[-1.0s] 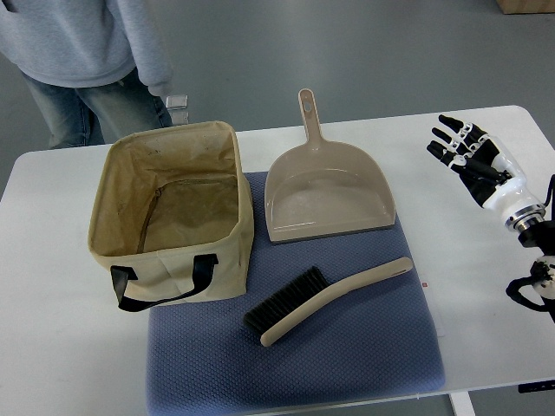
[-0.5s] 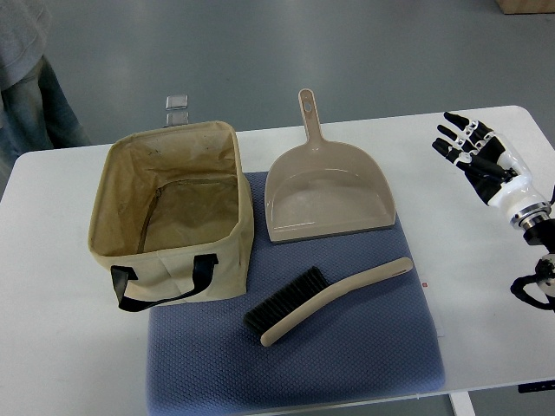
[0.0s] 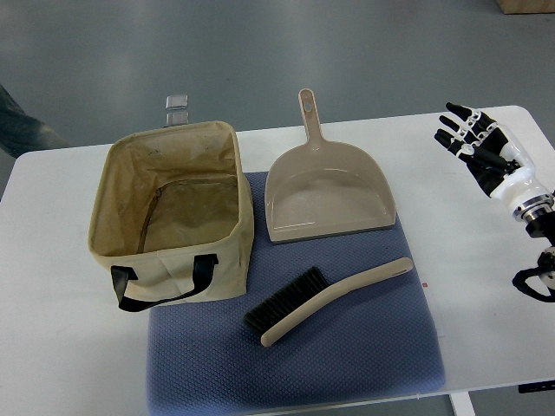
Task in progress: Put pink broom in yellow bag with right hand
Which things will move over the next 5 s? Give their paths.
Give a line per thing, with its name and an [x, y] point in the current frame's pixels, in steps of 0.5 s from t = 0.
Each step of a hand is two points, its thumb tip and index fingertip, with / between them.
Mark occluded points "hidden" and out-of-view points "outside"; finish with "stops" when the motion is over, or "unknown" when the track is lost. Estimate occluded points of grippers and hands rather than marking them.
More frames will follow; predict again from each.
pink hand broom with black bristles: [324, 300] [324, 300] [324, 300] [324, 300] [324, 300] [324, 300] [323, 299] [337, 264] [361, 206] [369, 151] [297, 111]
white and black five-fingered robot hand: [460, 157]/[447, 105] [463, 151]/[449, 98] [409, 170]/[405, 115] [375, 234]/[347, 199] [373, 276]/[338, 256] [367, 285]/[334, 269] [357, 288]/[333, 277] [368, 252]/[351, 243] [393, 191]/[380, 183] [402, 133]/[393, 124] [335, 87]/[326, 74]

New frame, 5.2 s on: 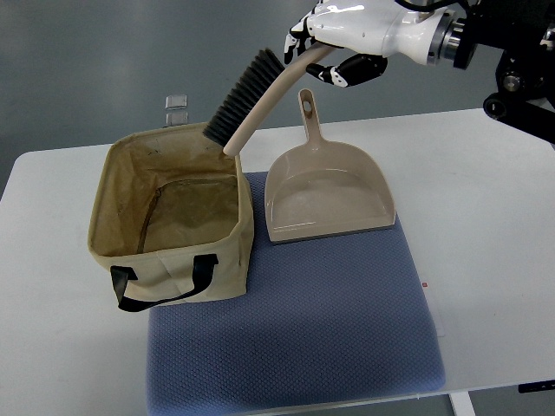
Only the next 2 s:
pink hand broom with black bristles: [269, 94] [241, 132] [214, 169] [196, 193] [194, 198]
white and black five-fingered robot hand: [308, 68]/[300, 55] [337, 61]/[348, 34] [365, 53]/[396, 13] [393, 64]/[428, 19] [421, 103]/[434, 68]

